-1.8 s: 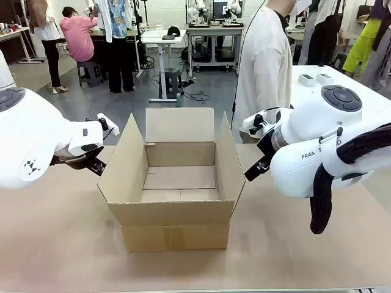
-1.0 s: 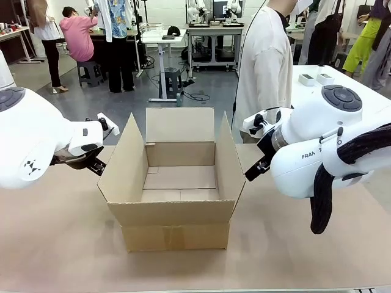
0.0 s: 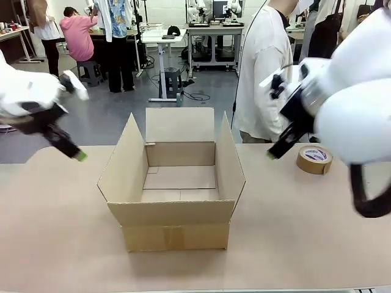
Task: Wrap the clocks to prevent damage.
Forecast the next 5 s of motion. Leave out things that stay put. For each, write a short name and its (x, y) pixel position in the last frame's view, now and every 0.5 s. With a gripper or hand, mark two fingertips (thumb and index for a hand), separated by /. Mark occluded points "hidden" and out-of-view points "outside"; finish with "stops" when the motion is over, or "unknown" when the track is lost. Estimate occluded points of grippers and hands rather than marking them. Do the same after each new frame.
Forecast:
small white clock: hidden (307, 80) (307, 80) hidden hidden hidden hidden (334, 101) stops
small white clock: hidden (325, 79) hidden hidden hidden hidden hidden (348, 101) stops
hand on the left: outside (309, 99)/(309, 103) outside outside outside (359, 101)/(362, 105) (379, 100)/(382, 105) (388, 105)/(390, 110) (382, 101)/(385, 106) (357, 110)/(360, 115) (331, 105)/(332, 110)
hand on the right: outside outside outside outside outside outside (346, 81)/(351, 82) outside (331, 78)/(337, 73) outside outside
robot's left gripper: (88, 160)/(72, 142) (35, 139)/(30, 130) (45, 123)/(44, 122) (47, 127)/(47, 126) (47, 128)/(47, 128) (42, 126)/(42, 126) (3, 109)/(3, 109) (5, 106)/(5, 106) (78, 98)/(78, 98) (130, 146)/(130, 146) (122, 157)/(122, 157)
robot's right gripper: (286, 137)/(268, 158) (325, 113)/(317, 123) (308, 125)/(307, 126) (307, 125)/(307, 125) (307, 124)/(307, 125) (314, 124)/(314, 124) (339, 103)/(339, 104) (335, 104)/(335, 105) (240, 124)/(240, 124) (219, 146)/(219, 146) (241, 162)/(241, 162)

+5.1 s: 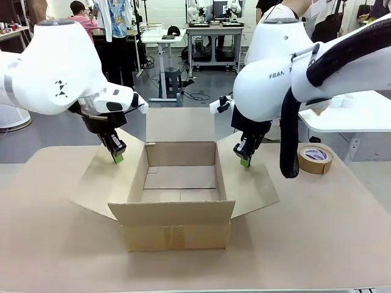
hand on the left: (326, 103)/(327, 108) (360, 98)/(365, 103) outside outside (343, 110)/(349, 118) outside outside (346, 104)/(353, 106) (346, 104)/(353, 106) (347, 104)/(354, 106) (331, 103)/(337, 105)
robot's left gripper: (120, 160)/(120, 160) (116, 170)/(116, 170) (117, 169)/(117, 169) (113, 171)/(113, 171) (116, 179)/(116, 179) stops
robot's right gripper: (244, 164)/(243, 165) (249, 174)/(249, 174) (249, 174)/(248, 174) (250, 174)/(250, 174) (247, 185)/(247, 185) stops

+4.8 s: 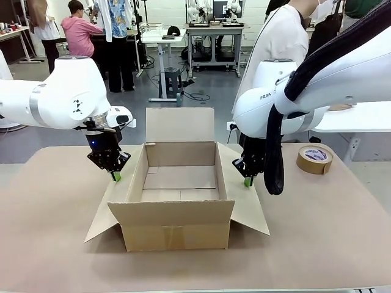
small white clock: hidden hidden hidden hidden (214, 98) (186, 66) (182, 122) (183, 185) (185, 190) stops
small white clock: hidden hidden hidden hidden (219, 88) (190, 81) (184, 124) (183, 168) (185, 175) stops
clear bubble wrap: hidden hidden hidden hidden (216, 91) (187, 72) (182, 124) (181, 180) (184, 184) stops
hand on the left: (347, 104)/(354, 106) (306, 101)/(312, 104) (265, 98)/(269, 102) (230, 93)/(231, 97) (202, 84)/(199, 88) (175, 76)/(183, 82) (171, 121)/(168, 131) (171, 166)/(156, 179) (164, 150)/(154, 168) (142, 115)/(138, 123) outside
hand on the right: outside outside outside outside (237, 92)/(235, 96) (208, 67)/(203, 79) (196, 114)/(203, 127) (191, 164)/(208, 179) (201, 152)/(215, 171) (225, 123)/(233, 134) outside
robot's left gripper: (117, 179)/(117, 179) (117, 179)/(117, 179) (117, 179)/(117, 179) (117, 179)/(117, 179) (117, 179)/(117, 179) (117, 179)/(117, 179) (117, 179)/(117, 179) (117, 179)/(117, 179) (117, 180)/(117, 179) (117, 180)/(117, 179) (114, 167)/(114, 167)
robot's right gripper: (247, 185)/(247, 185) (247, 185)/(247, 185) (247, 185)/(247, 185) (247, 185)/(247, 185) (247, 185)/(247, 185) (247, 185)/(247, 185) (247, 185)/(247, 185) (247, 185)/(247, 185) (247, 185)/(247, 185) (247, 185)/(247, 185) (249, 176)/(249, 176)

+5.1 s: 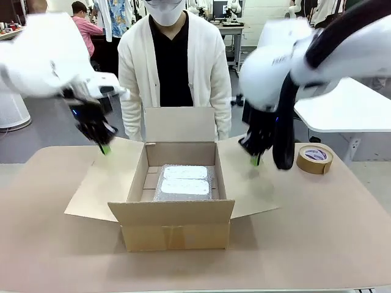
brown cardboard box: (176, 184) (176, 184) (176, 185) (175, 192) stops
hand on the left: outside outside outside (163, 125)/(158, 134) (165, 146)/(154, 160) (168, 165)/(152, 183) (174, 170)/(158, 187) (173, 172)/(158, 187) (171, 174)/(158, 188) stops
hand on the right: outside outside (210, 126)/(208, 132) (189, 136)/(187, 143) (190, 139)/(186, 147) (193, 139)/(190, 147) outside outside outside outside outside
robot's left gripper: (108, 155)/(108, 155) (60, 119)/(59, 119) (45, 136)/(45, 136) stops
robot's right gripper: (253, 166)/(253, 166) (305, 124)/(305, 124) (344, 136)/(344, 136) (345, 139)/(345, 139) (344, 139)/(344, 139) (344, 139)/(344, 139) (344, 139)/(344, 139) (323, 156)/(323, 156) (295, 169)/(295, 169) (294, 171)/(294, 171) (280, 178)/(280, 179)

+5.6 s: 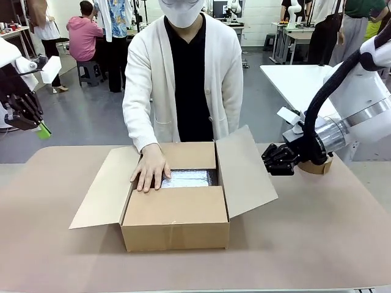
brown cardboard box: (175, 190) (170, 192) (164, 194) (160, 196) stops
hand on the left: (170, 178)/(157, 189) (170, 178)/(157, 190) (170, 179)/(158, 190) (170, 180)/(158, 191) (169, 175)/(158, 185) (165, 148)/(158, 154) outside outside outside outside outside
robot's left gripper: (47, 137)/(47, 137) (47, 137)/(47, 137) (47, 137)/(47, 137) (47, 137)/(47, 137) (47, 137)/(47, 137) (47, 137)/(47, 137) (47, 137)/(47, 137) (49, 137)/(50, 137) (63, 176)/(63, 176) (63, 183)/(64, 182) (74, 183)/(74, 183)
robot's right gripper: (250, 175)/(250, 175) (231, 183)/(232, 183) (204, 183)/(204, 183) (201, 179)/(201, 179) (203, 177)/(203, 177) (204, 174)/(204, 174) stops

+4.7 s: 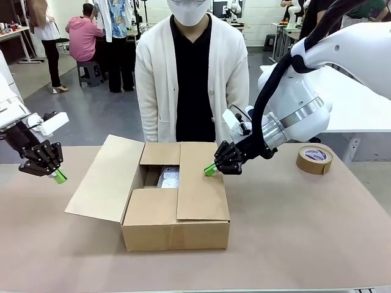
brown cardboard box: (158, 194) (158, 194) (158, 193) (166, 195) (173, 196) (176, 197) stops
brown tape roll: (315, 160) (315, 160) (315, 160) (315, 160) (315, 160) (315, 160) (307, 156) (266, 137) (215, 116) (184, 103) (184, 104)
hand on the right: outside outside outside outside outside outside (287, 148)/(305, 148) (262, 134)/(276, 141) (225, 107)/(231, 117) (196, 92)/(198, 103) (186, 95)/(190, 103)
robot's left gripper: (63, 182)/(63, 182) (86, 182)/(86, 182) (107, 188)/(107, 187) (117, 173)/(117, 172) (140, 180)/(141, 179) (147, 182)/(147, 182) stops

